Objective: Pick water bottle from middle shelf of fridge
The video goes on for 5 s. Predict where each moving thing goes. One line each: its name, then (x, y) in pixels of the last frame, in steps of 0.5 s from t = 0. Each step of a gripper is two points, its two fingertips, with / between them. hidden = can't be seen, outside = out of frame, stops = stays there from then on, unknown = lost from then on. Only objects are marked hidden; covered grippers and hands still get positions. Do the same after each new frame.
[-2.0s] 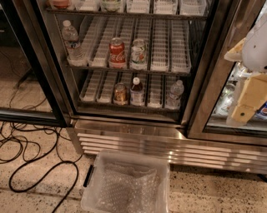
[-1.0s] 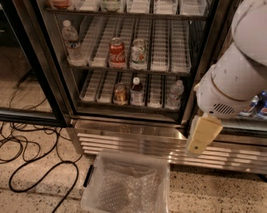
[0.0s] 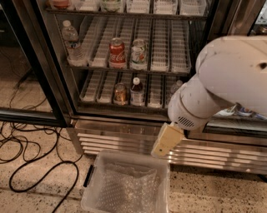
robot gripper with yellow fingers: (156, 155)/(172, 104) (145, 150)/(166, 106) (139, 149)/(161, 107) (132, 146)/(155, 107) (127, 139)/(152, 102) (117, 130)/(144, 96) (109, 123)/(138, 92) (106, 122)/(136, 91) (103, 112)/(135, 84) (101, 103)/(136, 78) (98, 101)/(137, 76)

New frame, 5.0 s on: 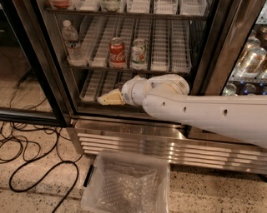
robot gripper with yellow fingers: (98, 101)/(137, 76) (93, 90)/(131, 68) (86, 87)/(124, 66) (72, 87)/(111, 67) (65, 86)/(103, 67) (60, 85)/(99, 66) (54, 80)/(93, 62) (52, 78)/(91, 59) (52, 74)/(92, 56) (56, 67)/(95, 50) (59, 63)/(97, 47)

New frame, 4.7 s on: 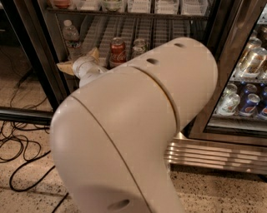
robot gripper with yellow fingers: (57, 65)/(96, 48) (60, 62)/(97, 47) (63, 59)/(98, 45) (65, 54)/(98, 43) (65, 51)/(98, 40) (63, 47)/(96, 38) (63, 43)/(88, 37) (64, 39)/(83, 37) stops

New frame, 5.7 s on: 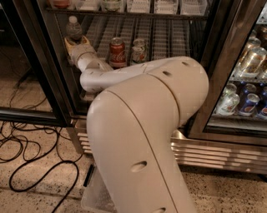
clear plastic water bottle: (76, 40) (76, 43) (76, 46) (78, 49) (81, 53) (84, 56) (83, 57) (90, 63) (92, 66) (95, 69) (99, 75)
robot gripper with yellow fingers: (66, 38)/(85, 37) (65, 40)/(84, 38) (64, 42)/(83, 40) (68, 44)/(86, 46) (71, 48)/(88, 52) (76, 52)/(91, 57) (75, 52)/(91, 59) (82, 59)/(96, 66) (85, 62)/(98, 69) (88, 63)/(101, 72) (92, 68)/(104, 79)

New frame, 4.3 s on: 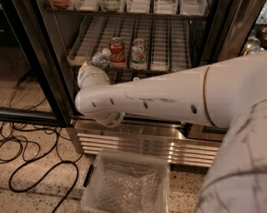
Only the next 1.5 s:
clear plastic water bottle: (93, 67) (98, 73) (101, 76) (111, 95)
robot gripper with yellow fingers: (86, 62)/(100, 70) (91, 67)/(103, 77) (94, 68)/(106, 80) (106, 85)/(114, 100)

